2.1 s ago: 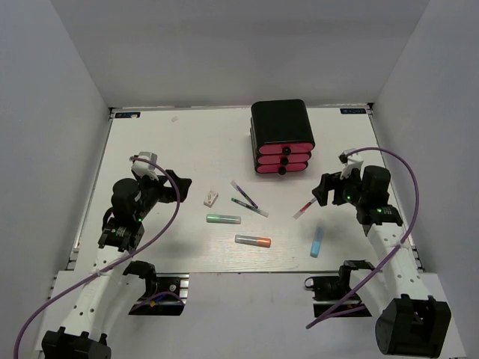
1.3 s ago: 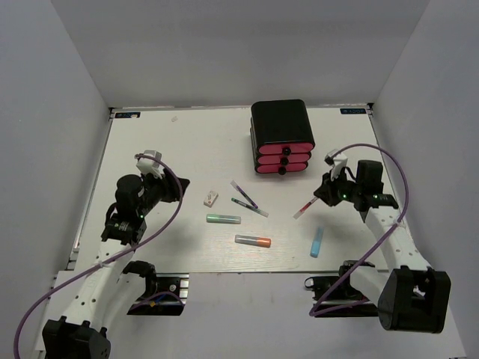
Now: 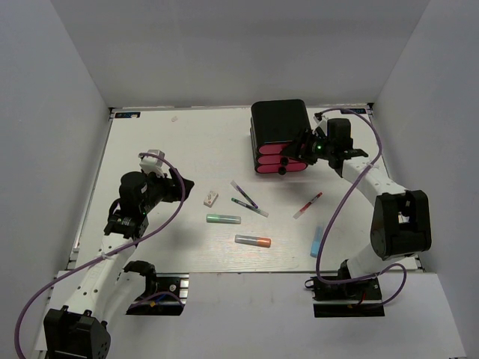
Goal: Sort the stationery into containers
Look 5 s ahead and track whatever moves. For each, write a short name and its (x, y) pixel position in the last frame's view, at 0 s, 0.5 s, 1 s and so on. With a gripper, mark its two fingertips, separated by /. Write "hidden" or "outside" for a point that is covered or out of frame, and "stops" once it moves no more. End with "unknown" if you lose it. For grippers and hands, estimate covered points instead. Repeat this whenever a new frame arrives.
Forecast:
small white eraser: (211, 198) (211, 198) (211, 198) (211, 198) (211, 198) (211, 198) hidden hidden (250, 149) (279, 149) hidden
robot's left gripper: (175, 180)/(193, 182) (176, 180)/(193, 182) (181, 183)/(196, 184) (187, 192)/(202, 192) (194, 196)/(211, 197) (196, 200)/(214, 204) (200, 197)/(215, 201) (207, 194)/(214, 196) (246, 145)/(253, 149) (275, 152)/(281, 157) (278, 142)/(290, 151)
robot's right gripper: (280, 153)/(289, 157) (282, 152)/(287, 154) (285, 164)/(290, 165) (282, 171)/(295, 173) (281, 177)/(296, 177) (281, 179)/(296, 178) (282, 183)/(297, 181) (284, 191)/(299, 187) (285, 192)/(301, 188) stops

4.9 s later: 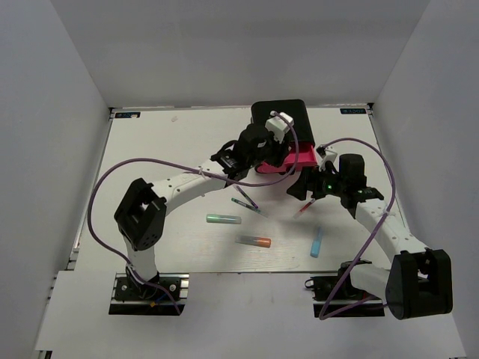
robot's left gripper: (278, 144)/(289, 152) (275, 137)/(290, 147) (204, 177)/(222, 182) (188, 219)/(208, 216) (194, 214)/(196, 214) (186, 210)/(203, 213) stops
robot's right gripper: (287, 190)/(303, 187) (287, 192)/(301, 186) (283, 218)/(286, 203) (267, 242)/(267, 222) (277, 206)/(277, 206) (286, 183)/(289, 181) (286, 176)/(290, 174) (284, 167)/(288, 164) (284, 158)/(290, 155) (285, 168)/(291, 166) (280, 173)/(292, 170)

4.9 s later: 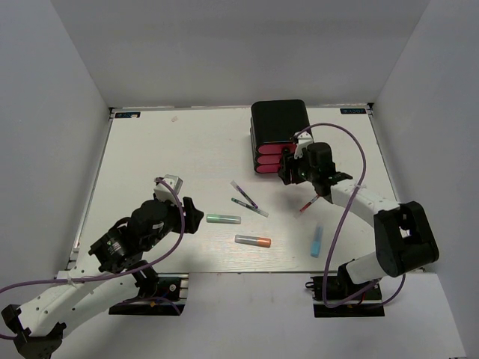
green highlighter: (224, 219) (224, 219) (224, 219) (224, 219) (224, 219) (224, 219) (224, 219) hidden hidden (234, 197) (228, 198)
robot's left gripper: (185, 208)/(203, 212) (185, 208)/(203, 212) (185, 208)/(203, 212) (186, 208)/(203, 212) (189, 209)/(206, 213) (203, 218)/(220, 220) (217, 205)/(232, 219) (225, 219)/(229, 230) (231, 217)/(234, 224) (225, 182)/(243, 194) (214, 198)/(230, 195)
robot's right gripper: (279, 173)/(291, 169) (280, 167)/(291, 166) (280, 164)/(290, 163) (280, 160)/(288, 160) (281, 161)/(288, 162) (285, 177)/(293, 177) (278, 187)/(292, 184) (274, 209)/(281, 199) (280, 201)/(288, 188) stops

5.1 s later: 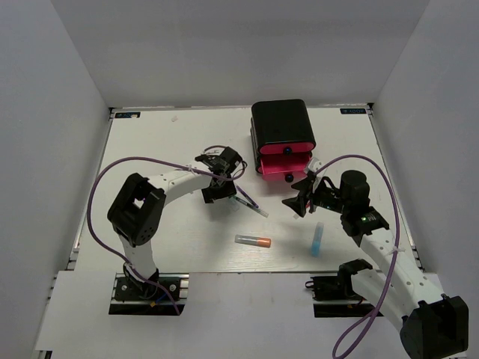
green highlighter: (227, 198) (228, 198) (227, 197) (224, 197) (226, 187) (246, 163) (271, 159) (283, 161) (288, 198) (291, 228) hidden
red pen: (308, 205) (308, 205) (308, 205) (308, 205) (308, 205) (308, 205) (308, 205) (308, 205) (309, 209) (311, 214) (313, 214)
robot's left gripper: (213, 201)/(228, 196) (219, 200)/(232, 193) (223, 195)/(232, 190) (214, 196)/(222, 193) (212, 196)/(218, 194) (251, 151)/(257, 153) (281, 148)/(283, 154) (288, 154)/(291, 160) (288, 146)/(294, 160) (283, 159)/(284, 161) (290, 218)/(300, 231)
robot's right gripper: (282, 200)/(291, 186) (283, 199)/(292, 186) (284, 198)/(293, 184) (285, 197)/(295, 183) (286, 196)/(300, 178) (307, 174)/(311, 171) (331, 161)/(334, 161) (333, 161)/(336, 160) (329, 163)/(337, 161) (323, 165)/(331, 162) (322, 166)/(333, 162)

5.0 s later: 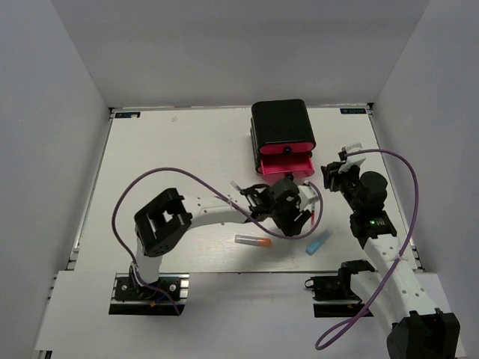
blue highlighter: (320, 242) (320, 242) (320, 242) (320, 242) (320, 242) (320, 242) (320, 242) (320, 242) (320, 242) (322, 241) (321, 231)
robot's left gripper: (290, 218)/(300, 231) (287, 223)/(300, 233) (286, 224)/(291, 228) (287, 169)/(291, 175) (291, 154)/(294, 161) (287, 157)/(289, 163) (285, 150)/(291, 164) (253, 147)/(260, 152) (198, 201)/(217, 210) (199, 202)/(218, 211) (201, 204)/(220, 213)
robot's right gripper: (322, 166)/(333, 162) (326, 165)/(337, 162) (328, 164)/(339, 161) (328, 164)/(338, 162) (328, 164)/(338, 162) (328, 164)/(338, 162) (325, 165)/(338, 161) (309, 193)/(310, 190) (318, 245)/(314, 230) (322, 254)/(316, 238) (320, 249)/(318, 244)

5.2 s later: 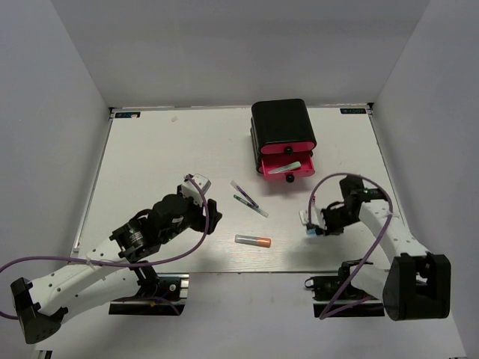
green highlighter: (285, 168) (285, 168) (285, 170) (285, 175) (287, 178) (287, 178) (287, 178) hidden hidden hidden (287, 179)
blue highlighter: (320, 227) (303, 171) (294, 167) (290, 179) (290, 182) (290, 182) (290, 182) hidden hidden hidden (289, 182)
orange highlighter: (253, 241) (253, 241) (253, 241) (253, 241) (253, 241) (253, 240) (252, 239) hidden hidden hidden (287, 174)
robot's left gripper: (203, 204)/(221, 214) (206, 204)/(223, 215) (211, 210)/(228, 220) (224, 221)/(240, 232) (242, 228)/(249, 240) (256, 228)/(261, 246) (256, 233)/(257, 239) (291, 175)/(293, 182) (297, 158)/(300, 164) (289, 149)/(297, 161) (249, 159)/(249, 159)
robot's right gripper: (316, 233)/(314, 227) (294, 170)/(296, 163) (285, 164)/(285, 158) (283, 172)/(285, 155) (290, 155)/(290, 155) (295, 188)/(299, 178) (300, 188)/(307, 177) (329, 171)/(329, 171) (333, 169)/(333, 169) (332, 170)/(334, 169) (308, 194)/(308, 194)

